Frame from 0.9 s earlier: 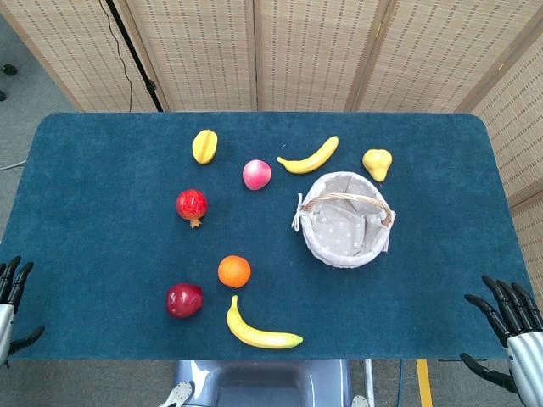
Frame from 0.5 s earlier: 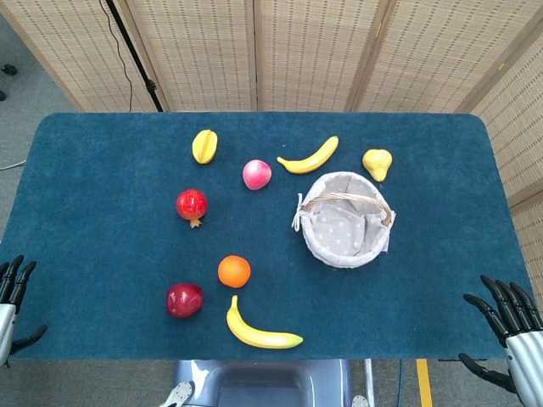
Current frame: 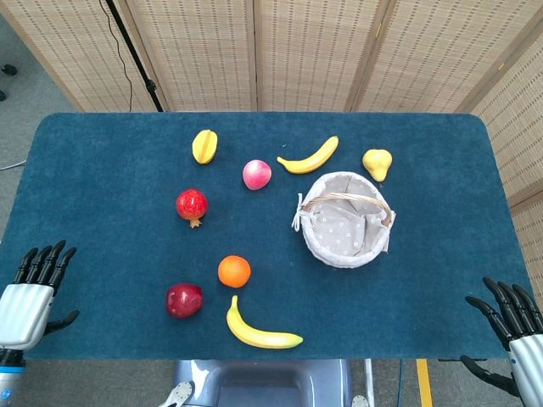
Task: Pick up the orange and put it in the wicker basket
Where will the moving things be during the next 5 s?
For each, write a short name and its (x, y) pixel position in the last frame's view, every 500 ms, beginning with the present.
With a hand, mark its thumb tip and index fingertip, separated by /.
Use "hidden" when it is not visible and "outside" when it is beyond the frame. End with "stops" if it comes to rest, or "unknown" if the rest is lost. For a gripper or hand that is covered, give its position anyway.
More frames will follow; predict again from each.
orange: (234, 271) (234, 271) (234, 271) (234, 271) (234, 271) (234, 271) (231, 272) (224, 269) (226, 255) (255, 244) (299, 253)
left robot hand: (78, 312)/(76, 248) (131, 310)/(138, 249) (161, 307)/(175, 248) (186, 303)/(204, 246) (203, 304)/(226, 247) (217, 303)/(241, 249) (221, 296)/(240, 252) (217, 287)/(231, 250) (221, 274)/(233, 235) (250, 263)/(265, 223) (291, 270)/(311, 231)
right robot hand: (462, 358)/(467, 298) (460, 360)/(464, 303) (460, 364)/(463, 306) (458, 366)/(460, 309) (454, 370)/(455, 313) (455, 372)/(456, 315) (456, 374)/(456, 317) (455, 376)/(455, 318) (457, 374)/(459, 315) (466, 372)/(470, 312) (477, 371)/(484, 312)

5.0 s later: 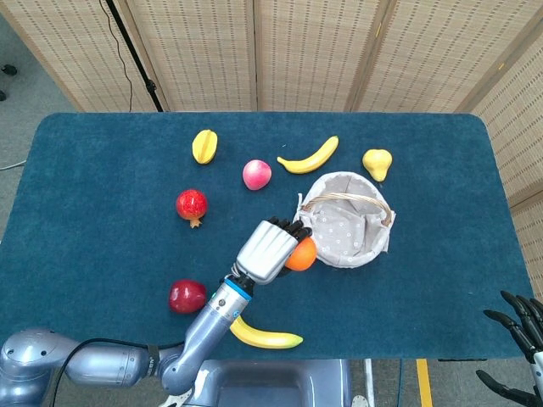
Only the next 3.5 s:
orange: (299, 253) (324, 247) (329, 244) (337, 231) (341, 231) (340, 242) stops
left robot hand: (291, 270)/(311, 231) (311, 261)/(337, 225) (316, 258)/(343, 225) (307, 266)/(341, 220) (258, 269)/(289, 213) (161, 272)/(174, 210) (83, 294)/(75, 228) (49, 305)/(30, 240)
right robot hand: (477, 371)/(484, 312) (480, 369)/(489, 309) (481, 367)/(489, 308) (478, 369)/(484, 310) (477, 369)/(483, 310) (474, 366)/(481, 307) (466, 356)/(471, 297) (462, 347)/(469, 288)

